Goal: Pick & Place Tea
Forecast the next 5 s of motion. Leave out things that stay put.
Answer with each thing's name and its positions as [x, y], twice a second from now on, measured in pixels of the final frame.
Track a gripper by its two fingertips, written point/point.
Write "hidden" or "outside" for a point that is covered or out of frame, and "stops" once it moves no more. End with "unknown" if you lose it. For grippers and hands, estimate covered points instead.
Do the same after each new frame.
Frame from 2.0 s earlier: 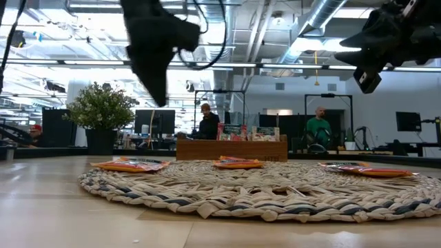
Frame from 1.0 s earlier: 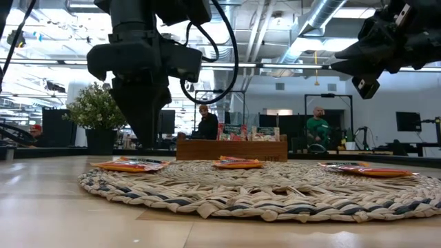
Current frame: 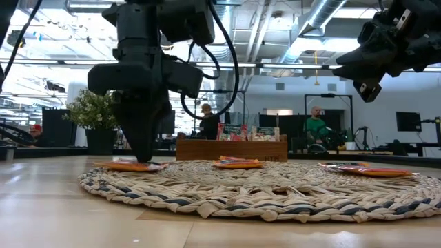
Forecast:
orange tea packet: [131, 165] [134, 164] [134, 163] [134, 156] [156, 143] [178, 129] [199, 115] [198, 130] [198, 138] stops
robot's left gripper: [147, 161]/[143, 162] [144, 170]/[141, 171] [141, 161]/[140, 161] [140, 149]/[140, 149] [174, 91]/[174, 91] [196, 87]/[196, 87] [199, 103]/[199, 103] [198, 120]/[198, 120] [198, 128]/[198, 128] [205, 128]/[205, 128] [204, 128]/[203, 129]

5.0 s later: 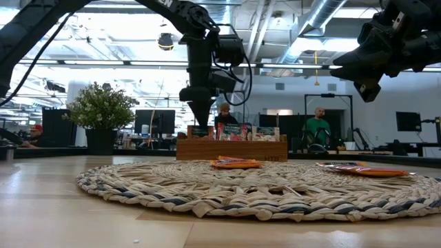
orange tea packet: [234, 160] [234, 160] [234, 160] [234, 160] [234, 160] [234, 158] [234, 158] [230, 159] [223, 160] stops
robot's left gripper: [204, 128]/[203, 129] [201, 102]/[200, 105] [233, 86]/[232, 85] [237, 138]/[236, 139] [241, 149]/[240, 151] [237, 161]/[237, 163] [236, 163]/[236, 164] [236, 161]/[236, 161] [228, 148]/[228, 149] [229, 138]/[229, 138] [232, 137]/[231, 138]

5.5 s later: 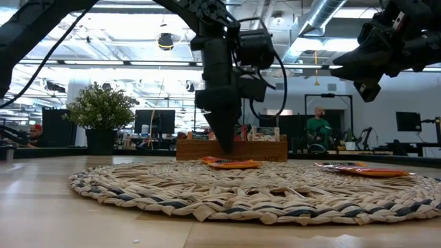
orange tea packet: [220, 161] [220, 161] [219, 160] [219, 160] [218, 160] [218, 160] [219, 159] [222, 146] [224, 124] [218, 112] [212, 100]
robot's left gripper: [229, 150]/[226, 152] [228, 154]/[225, 156] [229, 156]/[226, 158] [228, 161]/[226, 163] [227, 162]/[225, 163] [226, 163]/[226, 163] [227, 161]/[227, 161] [224, 144]/[224, 144] [225, 103]/[225, 103] [211, 82]/[211, 82] [213, 87]/[213, 87]

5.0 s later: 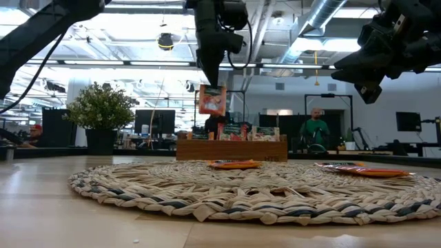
orange tea packet: [212, 100] [209, 103] [203, 116] [198, 131] [201, 135] [201, 136] [200, 143] stops
robot's left gripper: [213, 87]/[213, 87] [211, 89]/[211, 89] [206, 102]/[206, 102] [197, 122]/[197, 122] [202, 124]/[202, 124] [202, 124]/[202, 124] [199, 124]/[199, 124] [198, 86]/[200, 82] [237, 105]/[240, 103] [234, 129]/[238, 129] [235, 139]/[239, 138]

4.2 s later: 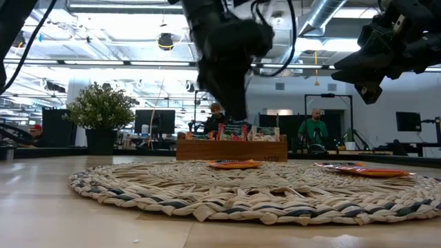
orange tea packet: [235, 165] [235, 165] [235, 165] [232, 164] [228, 159] [222, 152] [217, 144] [210, 120] [203, 96] [199, 106] [200, 110]
robot's left gripper: [240, 119]/[244, 118] [238, 133]/[242, 132] [228, 155]/[233, 154] [226, 164]/[230, 165] [221, 166]/[223, 166] [221, 165]/[221, 165] [214, 126]/[214, 126] [200, 87]/[200, 87] [201, 81]/[201, 81] [198, 94]/[198, 94] [199, 98]/[199, 98]

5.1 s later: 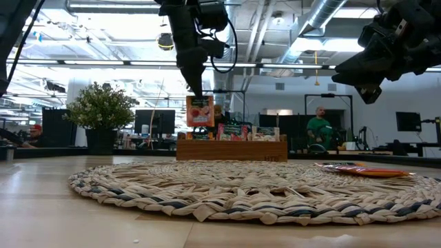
orange tea packet: [201, 112] [203, 124] [200, 129] [201, 137] [201, 141] [201, 144] stops
orange tea packet: [371, 172] [371, 172] [371, 172] [371, 172] [371, 172] [371, 172] [371, 172] [371, 172] [371, 172] [367, 170] [361, 169]
robot's left gripper: [200, 98]/[200, 98] [203, 110]/[203, 110] [199, 116]/[199, 116] [201, 124]/[201, 124] [200, 128]/[200, 128] [200, 127]/[200, 129] [195, 74]/[198, 71] [156, 79]/[159, 76] [124, 92]/[124, 88] [116, 85]/[114, 80] [116, 86]/[114, 81]
robot's right gripper: [334, 71]/[332, 79] [334, 71]/[331, 78] [334, 70]/[331, 78] [334, 70]/[331, 78] [334, 70]/[332, 78] [334, 70]/[331, 78] [347, 64]/[342, 73] [361, 71]/[352, 78] [340, 135]/[333, 137] [357, 158]/[349, 158] [361, 170]/[351, 169]

